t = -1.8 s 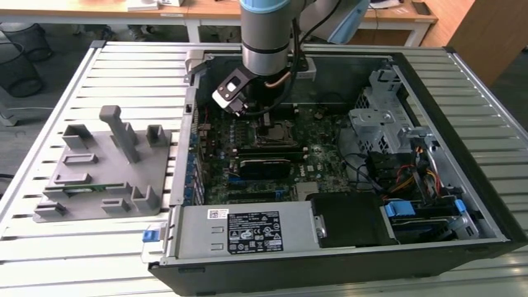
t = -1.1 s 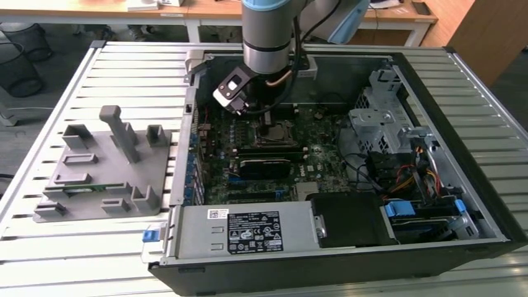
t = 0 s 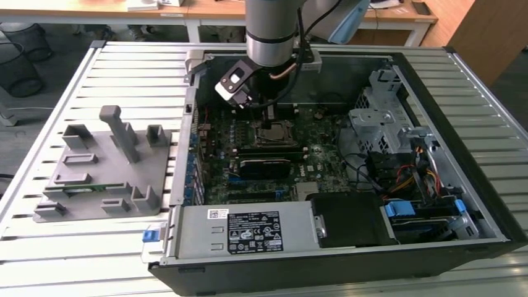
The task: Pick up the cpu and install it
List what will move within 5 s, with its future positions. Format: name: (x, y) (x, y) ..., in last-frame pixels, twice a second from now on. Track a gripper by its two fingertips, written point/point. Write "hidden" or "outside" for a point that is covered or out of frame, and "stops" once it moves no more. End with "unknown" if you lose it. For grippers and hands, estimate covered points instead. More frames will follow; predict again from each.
gripper: (266, 131)/(266, 131) (270, 131)/(270, 131) (274, 131)/(274, 131) (277, 131)/(277, 130) (277, 130)/(277, 130) (277, 128)/(277, 128) (278, 125)/(278, 125) (278, 123)/(278, 123) (279, 120)/(278, 120) (279, 116)/(279, 116) (280, 111)/(280, 111)

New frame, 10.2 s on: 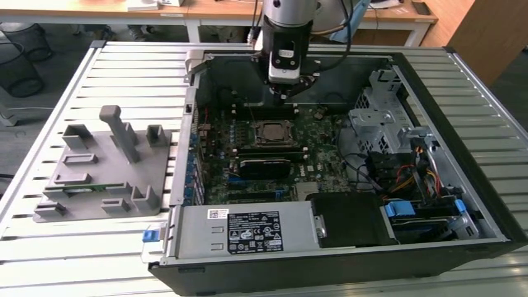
gripper: (279, 109)/(278, 108) (278, 109)/(278, 109) (278, 109)/(278, 109) (278, 109)/(278, 109) (278, 109)/(277, 109) (277, 109)/(277, 109) (277, 109)/(277, 109) (277, 110)/(277, 110) (272, 110)/(272, 110) (268, 111)/(268, 111) (259, 113)/(259, 113)

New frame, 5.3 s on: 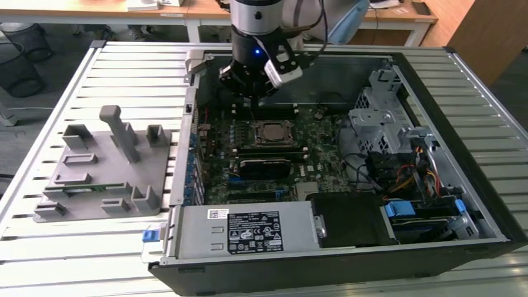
metal CPU socket lever: (252, 116) (252, 116) (252, 116) (252, 116) (252, 115) (252, 115) (252, 115) (254, 115) (259, 115) (263, 115) (267, 115)
gripper: (254, 113)/(254, 113) (250, 114)/(249, 114) (245, 115)/(245, 115) (243, 114)/(242, 114) (242, 112)/(242, 112) (242, 111)/(242, 111) (242, 108)/(242, 108) (245, 108)/(245, 108) (252, 108)/(252, 108) (261, 108)/(261, 108) (264, 105)/(264, 105)

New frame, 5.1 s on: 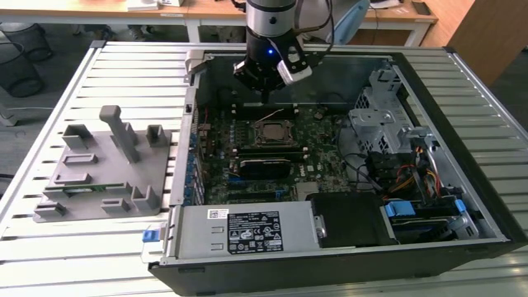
gripper: (264, 104)/(264, 104) (265, 105)/(264, 105) (266, 108)/(265, 108) (268, 109)/(267, 109) (269, 111)/(268, 111) (269, 112)/(269, 112) (271, 114)/(271, 114) (273, 114)/(273, 114) (274, 115)/(274, 115) stops

